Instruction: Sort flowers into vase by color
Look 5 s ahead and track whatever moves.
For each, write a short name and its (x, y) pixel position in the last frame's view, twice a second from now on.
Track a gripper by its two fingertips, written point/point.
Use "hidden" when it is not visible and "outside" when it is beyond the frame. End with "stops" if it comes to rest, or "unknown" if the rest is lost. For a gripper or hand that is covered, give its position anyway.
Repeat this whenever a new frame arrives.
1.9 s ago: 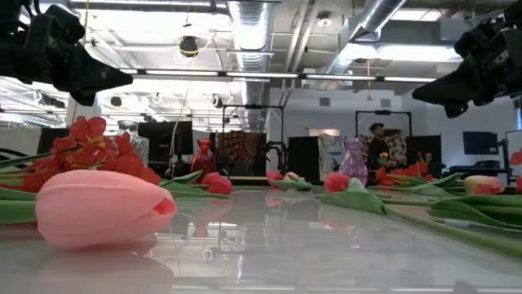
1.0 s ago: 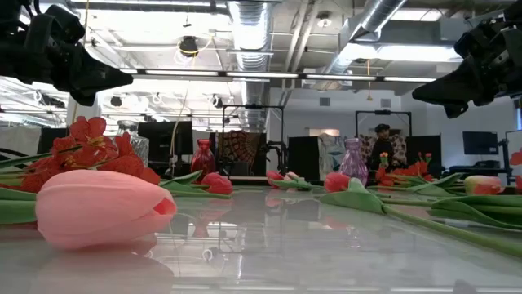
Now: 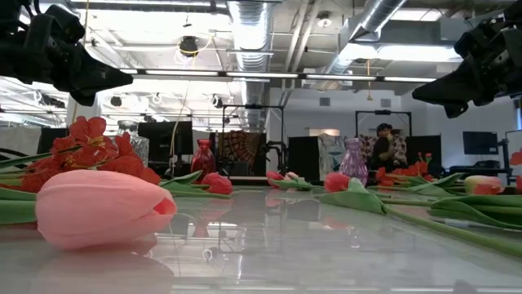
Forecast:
robot's left gripper: (131, 82)/(131, 82) (131, 80)/(131, 80) (134, 77)/(134, 77) (130, 40)/(130, 40) (141, 7)/(138, 0) (188, 22)/(182, 8) (200, 28)/(193, 16) (201, 24)/(194, 14) (202, 9)/outside (205, 7)/outside (193, 12)/outside
robot's right gripper: (414, 98)/(412, 100) (414, 98)/(412, 100) (410, 90)/(408, 93) (412, 74)/(410, 79) (396, 64)/(392, 74) (376, 64)/(374, 75) (406, 88)/(406, 102) (507, 125)/(514, 136) outside outside (401, 96)/(381, 111)

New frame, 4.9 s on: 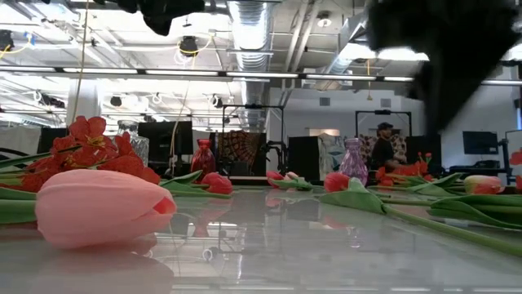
yellow-pink tulip: (469, 209) (469, 209) (469, 209) (469, 209) (469, 209) (469, 211) (473, 160) (477, 109) (481, 120) (445, 122) (434, 122)
deep pink rose with thick stem: (390, 209) (390, 209) (390, 209) (390, 209) (390, 209) (393, 212) (396, 190) (399, 168) (413, 206) (355, 179) (282, 208)
robot's left gripper: (203, 5)/outside outside outside (168, 4)/outside (168, 5)/outside (167, 7)/outside (167, 8)/outside (167, 9)/outside (167, 9)/outside (167, 9)/outside (166, 13)/(154, 2)
robot's right gripper: (437, 128)/(426, 140) (333, 36)/(313, 48) (334, 84)/(339, 104) (377, 123)/(395, 135) (400, 193)/(417, 198) (405, 221)/(421, 223) (456, 195)/(457, 195) (462, 116)/(463, 116) (469, 126)/(469, 125) (413, 125)/(413, 124) (406, 124)/(406, 124)

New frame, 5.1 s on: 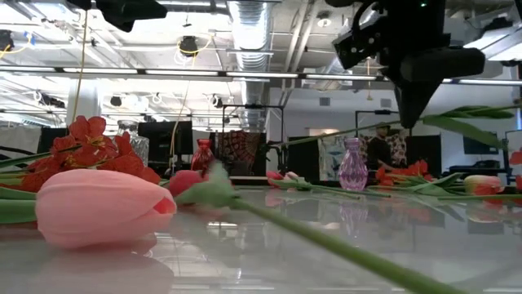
yellow-pink tulip: (432, 123) (424, 117) (401, 117) (361, 115) (322, 109) (298, 98) (288, 91) (279, 83) (291, 78) (295, 71) (281, 42)
deep pink rose with thick stem: (268, 214) (206, 237) stops
robot's left gripper: (165, 13)/(154, 1) outside outside (215, 41)/(210, 25) (263, 82)/(266, 68) (265, 91)/(268, 78) (262, 92)/(265, 80) (261, 89)/(261, 88) (263, 87)/(263, 87) (266, 85)/(266, 85) (263, 47)/(263, 47)
robot's right gripper: (407, 124)/(406, 124) (393, 120)/(392, 119) (380, 120)/(379, 120) (340, 119)/(340, 118) (305, 107)/(304, 106) (288, 91)/(287, 90) (278, 79)/(277, 78) (272, 76)/(272, 74) (276, 81)/(269, 69) (322, 88)/(307, 63) outside

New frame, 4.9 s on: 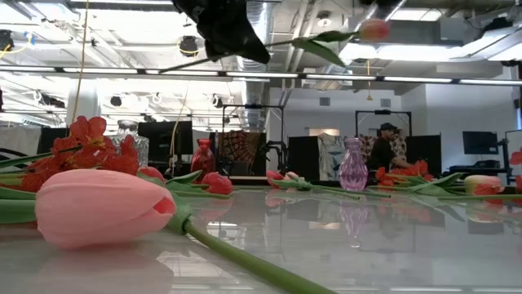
yellow-pink tulip: (295, 46) (223, 26) (183, 15) (190, 19) (197, 22) (203, 22) (203, 25) (190, 27) hidden (354, 15) (342, 39)
robot's left gripper: (267, 60)/(267, 60) outside outside outside outside outside outside outside outside (222, 14)/outside (196, 33)/(196, 20)
robot's right gripper: (374, 8)/(362, 5) outside/(407, 11) (342, 27)/(331, 58) outside outside outside outside outside outside outside (328, 22)/(329, 22)

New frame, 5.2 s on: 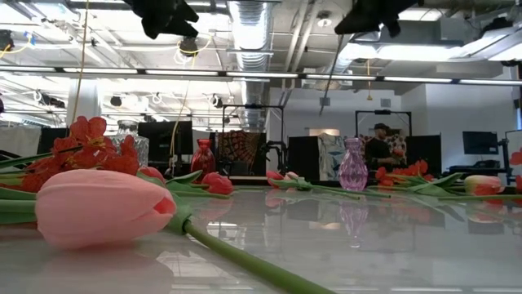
yellow-pink tulip: (334, 56) (352, 54) (346, 70) (341, 87) (336, 100) stops
robot's left gripper: (197, 34)/(197, 22) (196, 35)/(197, 23) (195, 37)/(196, 25) (194, 38)/(195, 27) (194, 38)/(195, 27) (194, 38)/(195, 25) (184, 29)/(177, 9) (101, 7)/outside outside outside outside
robot's right gripper: (336, 31)/(337, 32) (348, 44)/(349, 45) (348, 74)/(349, 74) (340, 92)/(342, 93) (341, 90)/(351, 93) (355, 85)/(365, 94) (352, 48)/(354, 67) (378, 69)/(372, 90) (362, 62)/(354, 92) (359, 57)/(351, 88) (359, 58)/(351, 88)

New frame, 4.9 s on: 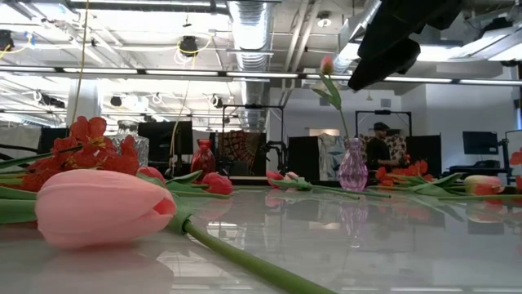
deep pink rose with thick stem: (206, 237) (206, 237) (214, 234) (219, 232) stops
light pink tulip: (91, 209) (98, 205) hidden hidden (188, 12) (195, 18) (201, 20) (204, 21) (308, 15) (360, 45) (352, 56)
robot's left gripper: outside outside outside outside outside outside outside outside (217, 16)/outside (214, 28)/(209, 7) (214, 30)/(208, 8)
robot's right gripper: (359, 58)/(351, 88) (349, 65)/(344, 92) (346, 72)/(342, 97) outside outside outside outside outside outside (353, 21)/(354, 22) (348, 54)/(349, 54)

